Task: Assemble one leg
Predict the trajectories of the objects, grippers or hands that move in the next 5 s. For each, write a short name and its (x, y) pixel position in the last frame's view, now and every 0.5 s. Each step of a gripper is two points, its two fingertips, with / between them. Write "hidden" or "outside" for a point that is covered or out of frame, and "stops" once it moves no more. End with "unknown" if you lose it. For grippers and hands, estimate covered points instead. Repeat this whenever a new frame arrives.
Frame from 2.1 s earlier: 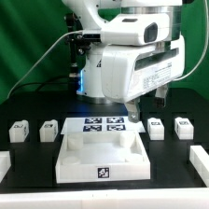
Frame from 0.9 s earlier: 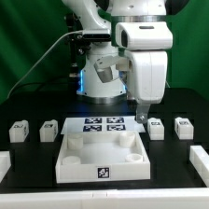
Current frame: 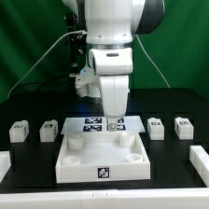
white square tabletop: (103, 156) (103, 156) (103, 156) (103, 156) (103, 159) (102, 160) (107, 163) (133, 171) (154, 174) (159, 173) (159, 173)
gripper: (111, 129)/(108, 118) (109, 132)/(106, 120) (106, 149)/(104, 134) (103, 149)/(102, 137) (103, 144)/(103, 142) (103, 144)/(103, 142) (103, 145)/(103, 143) (128, 153)/(128, 152) (145, 156)/(145, 154) (150, 155)/(150, 154) (151, 160)/(147, 149)

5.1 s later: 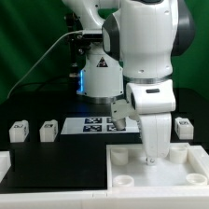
gripper: (151, 160)/(147, 149) (150, 163)/(145, 147) (151, 159)/(147, 143) (165, 133)/(170, 120) (168, 131)/(192, 122) (173, 129)/(204, 124) (181, 131)/outside (177, 128)/(205, 124) (176, 130)/(204, 126) (174, 131)/(202, 128) (174, 132)/(201, 129)

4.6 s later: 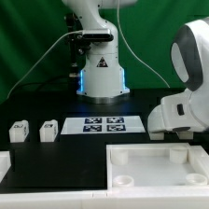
white table leg with markers: (184, 128) (185, 128) (186, 126) (188, 123) (189, 121) (179, 98) (170, 92) (184, 96) (207, 98) (206, 99) (204, 114)
gripper: (174, 131)/(202, 129) (176, 131)/(199, 129) (181, 131)/(194, 130) (181, 131)/(194, 130) (185, 122)/(198, 120) (174, 95)/(189, 92) (163, 80)/(178, 78) (176, 91)/(191, 89) (200, 85)/outside (197, 87)/outside (189, 100)/(206, 99)

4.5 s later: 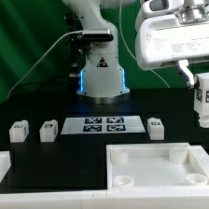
white table leg with markers: (206, 99) (204, 114) (201, 128) (199, 143) (197, 151) (198, 152) (197, 159) (195, 159) stops
gripper: (197, 87)/outside (189, 100)/(206, 99) (184, 116)/(203, 114) (190, 131)/outside (189, 138)/(207, 136) (189, 139)/(207, 137) (188, 146)/(207, 144) (183, 147)/(207, 145) (175, 148)/outside (174, 148)/outside (177, 134)/outside

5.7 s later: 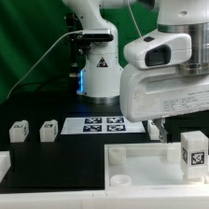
white table leg with markers: (194, 159) (194, 159) (197, 159) (197, 159) (196, 160) (196, 161) (196, 161) (195, 161) (193, 158) (192, 157) (191, 155)
gripper: (171, 141)/outside (175, 148)/outside (187, 145)/(207, 144) (189, 144)/(207, 147) (192, 144)/(203, 150) (194, 142)/(204, 150) (191, 147)/outside (182, 152)/outside (178, 158)/outside (181, 157)/outside (197, 153)/(198, 153)

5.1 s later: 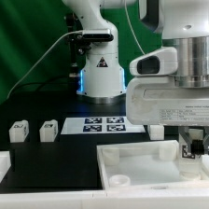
white square tabletop: (152, 172) (152, 172) (152, 171) (152, 171) (152, 171) (152, 171) (153, 171) (156, 168) (158, 171) (159, 173) (159, 173)
white table leg with markers: (191, 154) (191, 154) (191, 154) (191, 154) (191, 154) (191, 154) (191, 154) (192, 153) (195, 157) (196, 160) (195, 160)
gripper: (198, 153)/(199, 153) (207, 156)/(207, 156) (202, 155)/outside (180, 150)/outside (186, 156)/outside (185, 156)/outside (176, 158)/(207, 149) (180, 157)/(201, 152) (180, 158)/(202, 153) (183, 161)/outside (186, 159)/(207, 165)

